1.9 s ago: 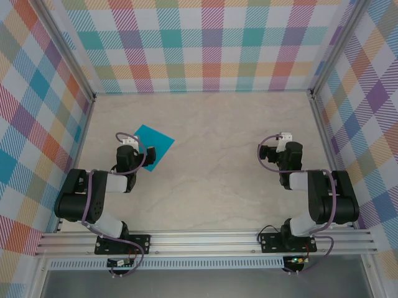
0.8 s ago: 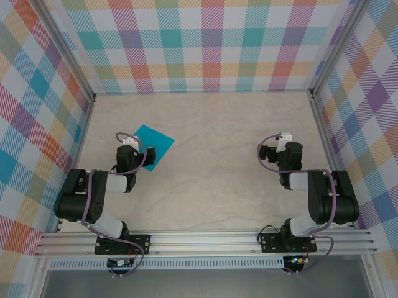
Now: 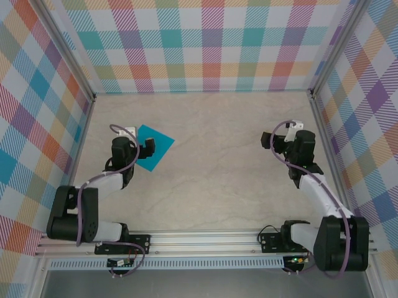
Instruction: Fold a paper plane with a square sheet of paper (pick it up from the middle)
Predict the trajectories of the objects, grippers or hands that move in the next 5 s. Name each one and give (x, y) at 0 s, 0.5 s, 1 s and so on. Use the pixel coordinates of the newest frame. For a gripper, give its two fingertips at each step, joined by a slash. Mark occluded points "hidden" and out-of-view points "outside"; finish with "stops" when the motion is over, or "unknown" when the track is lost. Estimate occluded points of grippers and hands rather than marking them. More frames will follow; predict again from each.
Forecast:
blue square paper sheet: (147, 148) (147, 148) (147, 148) (147, 148) (157, 153) (167, 157) (169, 158) (176, 162) (187, 167) (197, 170) (207, 174)
robot's left gripper: (128, 140)/(149, 140) (126, 136)/(145, 127) (142, 151)/(158, 142) (145, 160)/(161, 149) (161, 165)/(175, 154) (158, 163)/(174, 151) (127, 168)/(144, 154) (126, 166)/(144, 154) (128, 168)/(146, 158) (131, 169)/(149, 159) (129, 172)/(147, 162)
robot's right gripper: (266, 133)/(287, 135) (255, 145)/(269, 154) (239, 150)/(252, 158) (233, 154)/(246, 162) (229, 160)/(243, 168) (211, 164)/(223, 169) (172, 158)/(184, 162) (168, 168)/(180, 170) (199, 175)/(213, 176) (183, 167)/(195, 168) (193, 174)/(206, 175)

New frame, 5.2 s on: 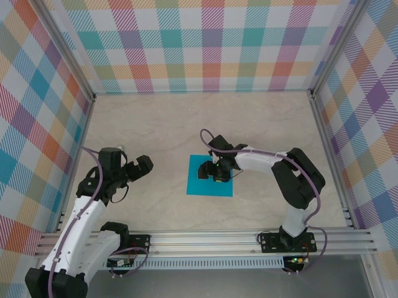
robot's left gripper: (130, 173)/(149, 163) (132, 176)/(151, 166) (134, 175)/(153, 166) (146, 176)/(162, 165) (150, 175)/(166, 165) (156, 176)/(172, 167) stops
robot's right gripper: (201, 178)/(213, 180) (204, 172)/(217, 173) (207, 167)/(220, 170) (212, 164)/(224, 168) (209, 162)/(224, 164) (201, 170)/(222, 168) (201, 171)/(222, 169) (199, 174)/(219, 171) stops

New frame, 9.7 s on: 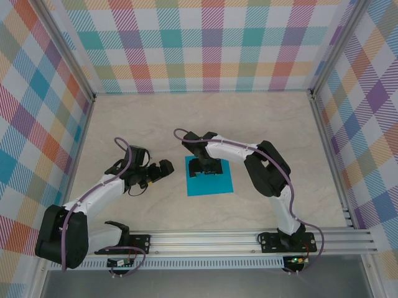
blue square paper sheet: (208, 174) (208, 175) (207, 175) (206, 174) (204, 168) (204, 165) (208, 169) stops
robot's left gripper: (155, 179)/(172, 170) (155, 179)/(172, 170) (154, 179)/(171, 171) (154, 179)/(171, 171) (152, 180)/(170, 171) (158, 176)/(174, 168) (167, 174)/(184, 167) (172, 173)/(187, 167) (175, 169)/(189, 162) stops
robot's right gripper: (197, 175)/(214, 173) (196, 176)/(217, 174) (199, 177)/(216, 176) (200, 176)/(210, 175) (199, 169)/(205, 169) (207, 165)/(214, 169) (211, 166)/(221, 171) (210, 168)/(221, 174) stops

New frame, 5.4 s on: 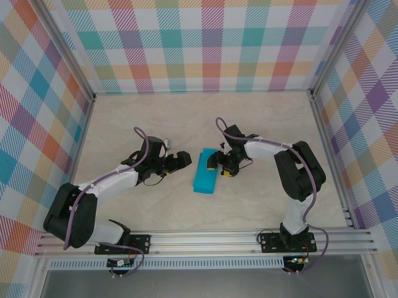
robot's left gripper: (176, 167)/(191, 161) (177, 168)/(192, 160) (177, 166)/(192, 158) (177, 166)/(191, 159) (178, 167)/(190, 160) (179, 167)/(189, 162) (183, 166)/(188, 164) (185, 167)/(189, 164) (188, 166)/(191, 164) (199, 167)/(199, 167) (200, 170)/(200, 170)

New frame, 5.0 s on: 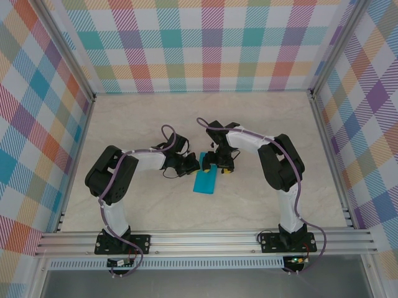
robot's right gripper: (208, 172)/(223, 173) (209, 169)/(225, 170) (211, 164)/(213, 165) (208, 169)/(209, 170) (212, 175)/(213, 176) (213, 177)/(214, 178) (212, 176)/(213, 177) (213, 182)/(214, 183) (211, 181)/(213, 182) (213, 187)/(215, 188) (212, 190)/(214, 191)

